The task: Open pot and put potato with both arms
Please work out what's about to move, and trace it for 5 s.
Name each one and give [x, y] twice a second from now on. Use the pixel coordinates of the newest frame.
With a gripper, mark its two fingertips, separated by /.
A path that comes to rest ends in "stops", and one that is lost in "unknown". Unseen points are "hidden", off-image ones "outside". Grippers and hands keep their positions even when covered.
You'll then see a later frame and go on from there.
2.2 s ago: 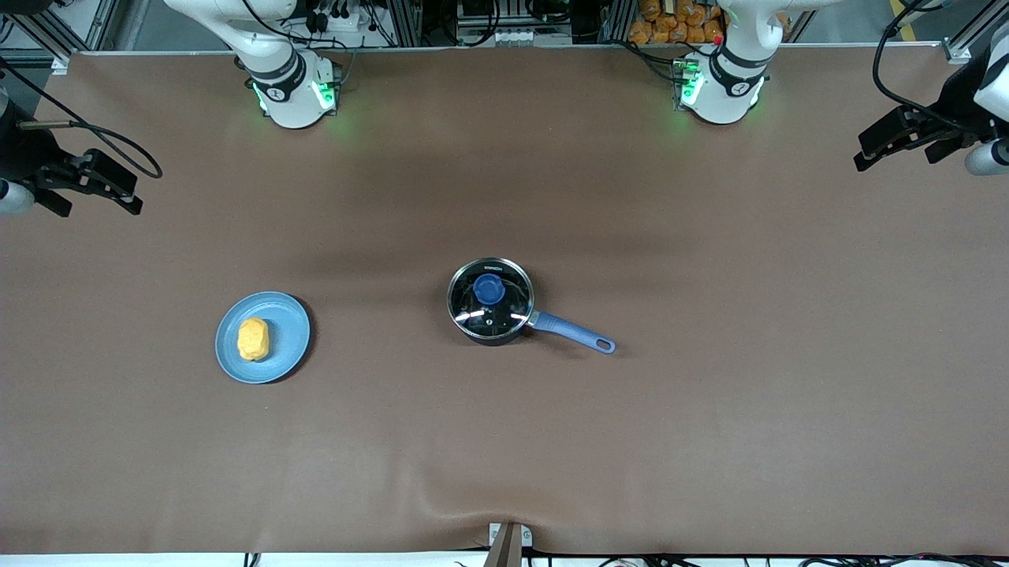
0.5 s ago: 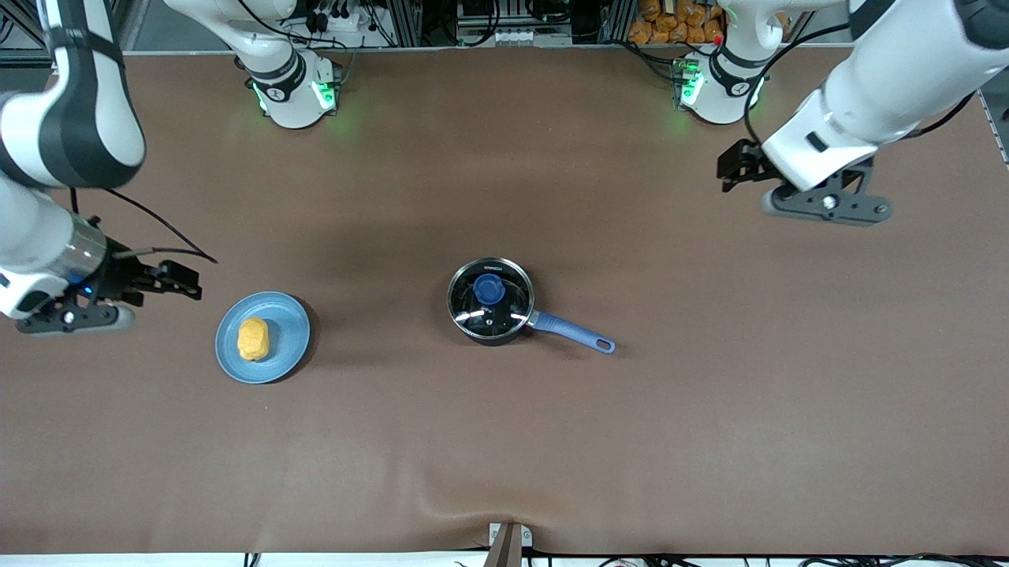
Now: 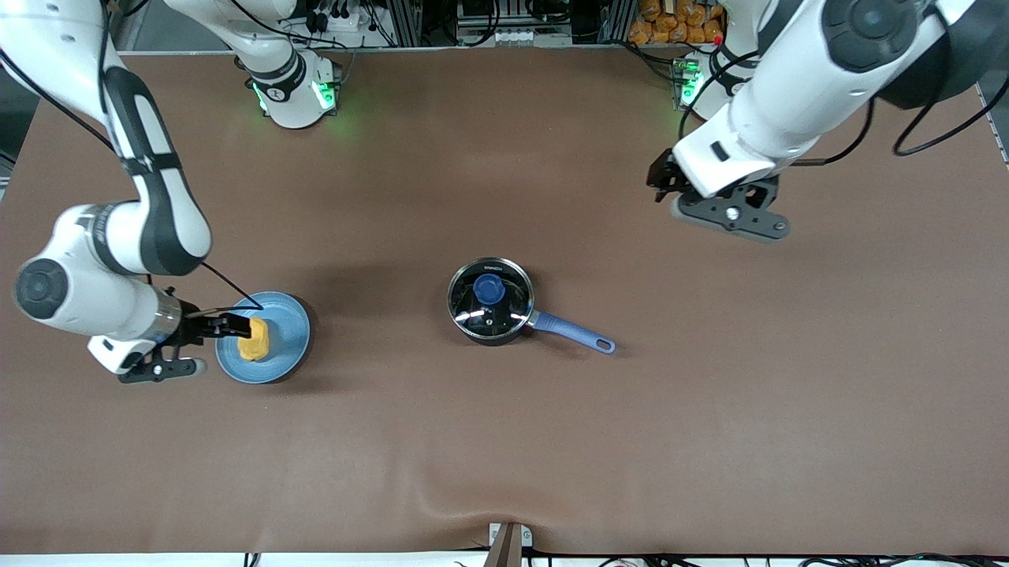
yellow potato: [254, 339] [254, 339] [255, 340] [257, 341] [264, 341] [301, 334] [347, 323] [388, 314] [420, 310] [452, 305] [483, 302]
glass lid with blue knob: [490, 298] [490, 298] [490, 298] [490, 298] [490, 298] [490, 298] [490, 298] [491, 299] [528, 300] [564, 300] [604, 301]
robot's left gripper: [661, 197]/[720, 213] [607, 213]/[663, 228] [537, 223]/[591, 230] [494, 246]/[545, 247] [471, 277]/[517, 266] [462, 295]/[503, 278] [466, 297]/[500, 280] [471, 297]/[496, 285] [474, 295]/[500, 284] [509, 287]/[539, 278] [585, 289]/[619, 280]
robot's right gripper: [200, 333]/[245, 327] [225, 338]/[266, 331] [232, 338]/[271, 331] [242, 338]/[267, 333] [247, 339]/[272, 334] [287, 335]/[313, 330] [334, 322]/[361, 321] [375, 312]/[403, 315] [397, 305]/[425, 308] [421, 294]/[448, 299] [470, 294]/[497, 296]

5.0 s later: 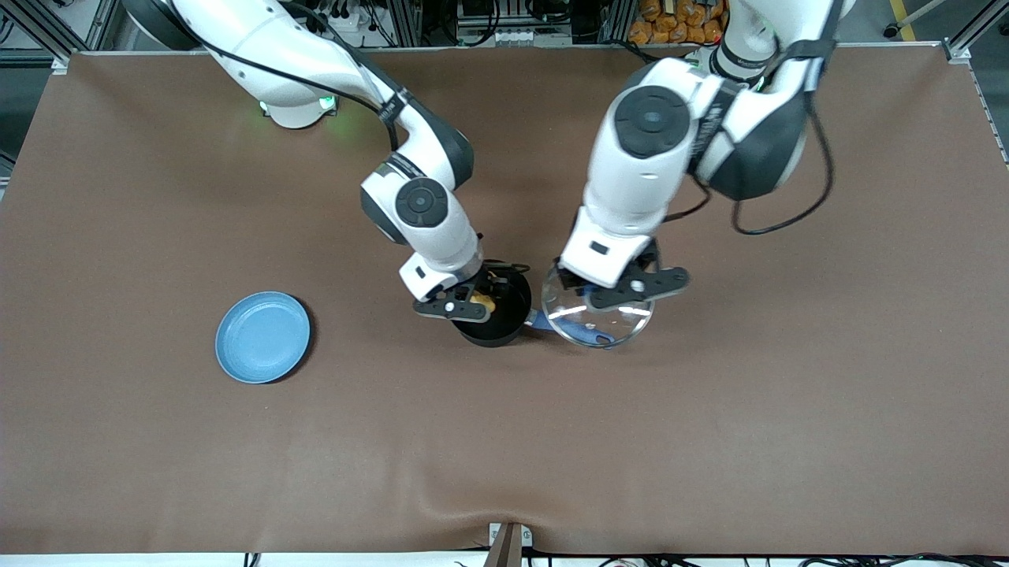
glass lid with blue knob: [598, 301] [708, 301] [777, 309] [780, 334] [767, 337] [757, 337] [753, 338] [748, 339] [742, 341] stops
robot's left gripper: [579, 289]/[614, 281] [697, 293]/[733, 287] [769, 308]/[801, 303] [773, 334]/[803, 329] [761, 336]/[787, 332] [750, 333]/[775, 329] [749, 334]/[774, 330] [743, 337]/[767, 332] [735, 338]/[759, 333] [736, 351]/[774, 343] [801, 343]/[846, 335]
robot's right gripper: [467, 293]/[494, 296] [473, 309]/[498, 312] [471, 312]/[496, 315] [468, 311]/[501, 315] [454, 313]/[497, 318] [395, 310]/[445, 317] [239, 317]/[298, 320] [76, 271]/[143, 273] [11, 212]/[83, 216] outside/[26, 200] [7, 222]/[73, 221]

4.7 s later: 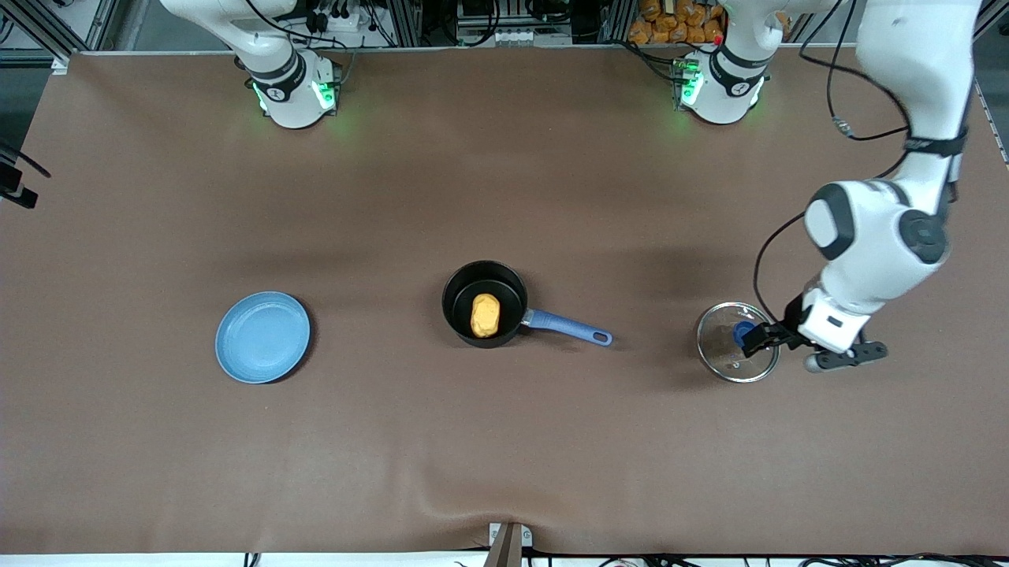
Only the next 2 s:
robot's left gripper: [746, 354]/[786, 346] [827, 327]/[877, 320] [875, 243]/[936, 239] [882, 191]/[946, 188] [867, 166]/[930, 163]
robot's right gripper: outside/[32, 201] [26, 223]/[91, 223] [42, 217]/[107, 220] stops

